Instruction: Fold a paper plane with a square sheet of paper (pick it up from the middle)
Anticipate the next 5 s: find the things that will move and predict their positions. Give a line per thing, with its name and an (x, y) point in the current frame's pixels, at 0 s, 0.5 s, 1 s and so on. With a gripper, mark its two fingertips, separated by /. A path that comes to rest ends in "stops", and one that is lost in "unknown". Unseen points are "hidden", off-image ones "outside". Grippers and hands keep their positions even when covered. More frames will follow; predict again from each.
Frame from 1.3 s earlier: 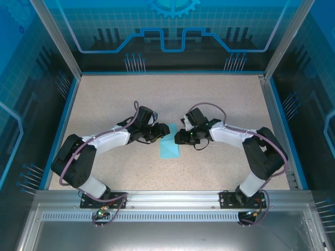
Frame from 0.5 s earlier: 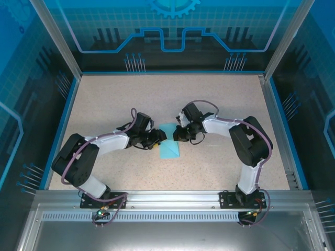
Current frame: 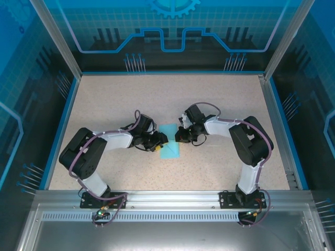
light blue paper: (169, 141) (161, 132) (153, 122) (146, 114) (149, 122) (163, 128) (167, 133) (167, 133) (168, 134) (172, 137) (173, 138)
robot's left gripper: (162, 146)/(167, 143) (167, 142)/(168, 141) (163, 127)/(164, 127) (154, 116)/(154, 116) (159, 126)/(160, 126) (167, 134)/(173, 137) (166, 122)/(178, 120) (128, 134)/(143, 125) (124, 136)/(138, 126) (129, 135)/(143, 125) (154, 135)/(165, 130)
robot's right gripper: (176, 141)/(176, 141) (177, 140)/(181, 141) (193, 125)/(207, 129) (204, 128)/(220, 133) (213, 129)/(230, 137) (216, 131)/(233, 140) (206, 127)/(221, 133) (158, 128)/(165, 129) (152, 137)/(159, 137) (161, 147)/(168, 146) (178, 139)/(188, 142)

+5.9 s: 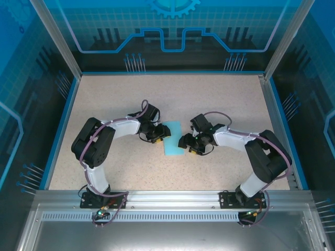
robot's left gripper: (162, 140)/(169, 137) (162, 136)/(168, 133) (164, 138)/(170, 136) (163, 139)/(169, 137) (163, 139)/(169, 136) (163, 139)/(169, 137) (164, 136)/(170, 133) stops
robot's right gripper: (180, 147)/(189, 151) (178, 146)/(187, 150) (178, 146)/(187, 150) (178, 147)/(186, 150) (176, 149)/(183, 152) (180, 148)/(180, 148) (173, 142)/(173, 142) (171, 142)/(171, 142) stops

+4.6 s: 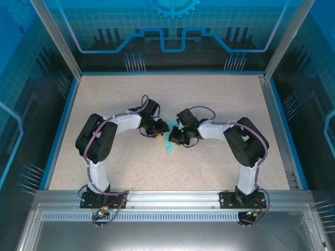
robot's left gripper: (162, 134)/(167, 132) (162, 134)/(167, 132) (162, 135)/(167, 132) (162, 135)/(167, 133) (160, 129)/(164, 127) (161, 130)/(165, 128) (166, 136)/(166, 136) (166, 138)/(166, 138) (164, 141)/(164, 140) stops

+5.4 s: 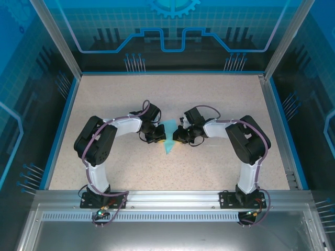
robot's right gripper: (173, 140)/(174, 140) (172, 139)/(174, 140) (172, 139)/(174, 139) (174, 135)/(175, 136) (175, 134)/(176, 134) (170, 141)/(171, 141) (167, 150)/(168, 150) (167, 150)/(168, 151) (165, 153)/(166, 153) (168, 143)/(169, 143) (170, 144)/(171, 144)

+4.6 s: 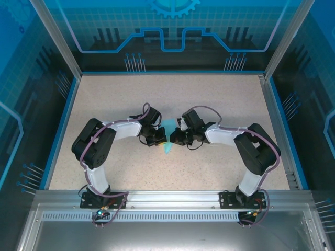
robot's left gripper: (164, 143)/(164, 143) (164, 143)/(164, 143) (164, 146)/(165, 145) (166, 151)/(166, 151) (165, 151)/(165, 151) (164, 152)/(164, 152) (164, 152)/(164, 152) (164, 152)/(164, 151) (164, 151)/(164, 151) (168, 144)/(169, 143) (166, 148)/(167, 148)
robot's right gripper: (170, 141)/(171, 141) (170, 144)/(170, 145) (169, 144)/(169, 144) (168, 144)/(169, 145) (167, 146)/(167, 146) (168, 145)/(169, 145) (176, 131)/(176, 131) (170, 130)/(171, 130) (169, 140)/(169, 140) stops

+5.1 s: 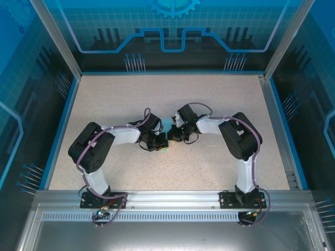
light blue paper: (167, 133) (166, 133) (171, 135) (175, 138) (176, 138) (176, 138) (176, 138) (176, 138) (176, 138) (176, 135) (176, 133)
robot's left gripper: (166, 148)/(167, 148) (166, 149)/(166, 149) (165, 153)/(166, 153) (160, 152)/(163, 152) (167, 145)/(170, 144) (172, 142)/(173, 142) (169, 144)/(169, 144) (169, 144)/(169, 144) (169, 144)/(169, 144) (165, 143)/(169, 143) (158, 134)/(166, 133)
robot's right gripper: (168, 140)/(169, 140) (168, 140)/(168, 140) (168, 140)/(168, 140) (177, 144)/(177, 145) (184, 133)/(191, 136) (184, 139)/(190, 142) (182, 139)/(187, 142) (182, 139)/(186, 141) (179, 138)/(182, 140) (180, 139)/(180, 139) (179, 135)/(179, 135)

